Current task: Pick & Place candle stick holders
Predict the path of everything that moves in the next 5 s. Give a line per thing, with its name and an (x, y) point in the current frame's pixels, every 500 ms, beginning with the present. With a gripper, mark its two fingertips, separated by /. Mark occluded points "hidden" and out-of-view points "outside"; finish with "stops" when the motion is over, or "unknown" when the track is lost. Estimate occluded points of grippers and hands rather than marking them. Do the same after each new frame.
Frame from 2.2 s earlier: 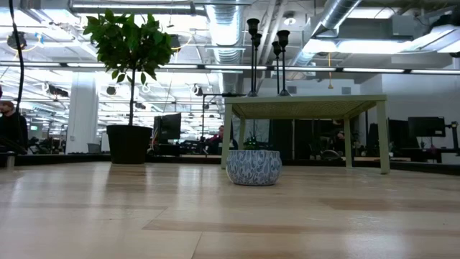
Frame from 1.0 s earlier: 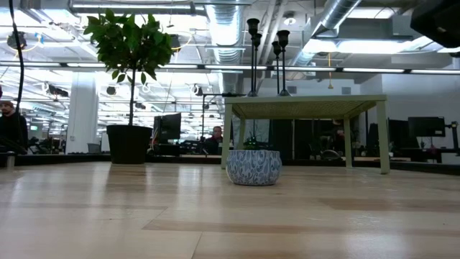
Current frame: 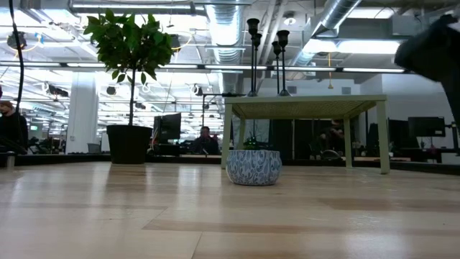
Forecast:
pink patterned ceramic candle holder: hidden hidden hidden hidden (395, 54) (362, 74) (352, 84) (346, 91) hidden hidden hidden
right gripper: outside outside outside outside (395, 51)/(396, 59) (354, 75)/(366, 76) (344, 86)/(356, 87) (336, 96)/(349, 96) (331, 103)/(344, 103) (332, 81)/(345, 85) (338, 28)/(344, 42)

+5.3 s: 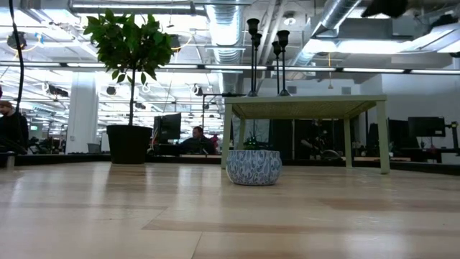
pale blue floral ceramic candle holder: (254, 168) (254, 168) (254, 168) (254, 168) (253, 167) (263, 145) (289, 89) (308, 62) (318, 78) (321, 89) (318, 90)
right gripper: (362, 15)/(364, 17) (326, 55)/(330, 57) (265, 88)/(257, 109) (248, 135)/(245, 140) (240, 161)/(241, 159) (249, 144)/(255, 145) (277, 85)/(285, 93) (297, 57)/(308, 68) (305, 78)/(318, 83) (308, 93)/(322, 95) (305, 89)/(320, 93)

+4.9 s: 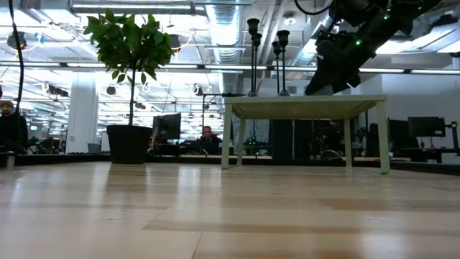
right gripper: (305, 93)/(321, 96) (305, 73)/(317, 81) (327, 40)/(337, 44) (349, 7)/(356, 8) (353, 1)/(359, 3) (354, 4)/(358, 7) (356, 9)/(359, 11) stops

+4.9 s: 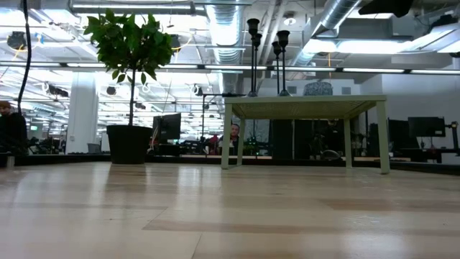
dark blue and teal ceramic candle holder: hidden hidden hidden hidden hidden hidden hidden (40, 158) (133, 142) (229, 140) (242, 150)
right gripper: (358, 11)/(360, 14) (359, 13)/(361, 15) (360, 15)/(362, 17) (360, 17)/(362, 19) (361, 18)/(363, 20) (362, 19)/(364, 21) (362, 19)/(364, 21) (362, 19)/(364, 21) (363, 19)/(365, 22) (373, 36)/(374, 38) (372, 76)/(372, 79)
left gripper: outside outside outside outside outside outside outside (9, 160)/(61, 155) (125, 142)/(139, 145) (240, 139)/(222, 145) (253, 149)/(234, 153)

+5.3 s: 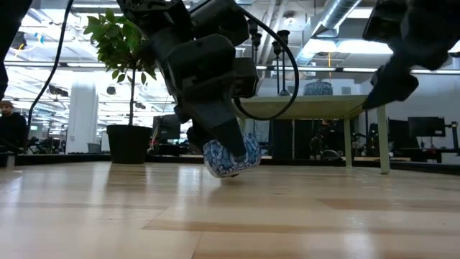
dark blue and teal ceramic candle holder: (232, 155) (234, 168) (234, 168) (234, 168) (229, 168) (222, 165) (215, 161) (221, 164) (227, 168) stops
right gripper: (364, 104)/(363, 109) (324, 123)/(319, 130) (247, 144)/(251, 148) (239, 142)/(244, 147) (242, 181)/(246, 167) (233, 178)/(238, 165) (224, 175)/(231, 163) (222, 169)/(231, 160) (220, 162)/(231, 158) (215, 165)/(230, 160) (202, 176)/(220, 165)
left gripper: (241, 154)/(224, 156) (252, 83)/(236, 128) (135, 63)/(155, 75) (152, 131)/(148, 140) (156, 137)/(149, 145) (169, 154)/(157, 155) (183, 172)/(165, 166) (187, 169)/(168, 164) (192, 165)/(172, 161) (194, 162)/(173, 160) (195, 162)/(174, 159)

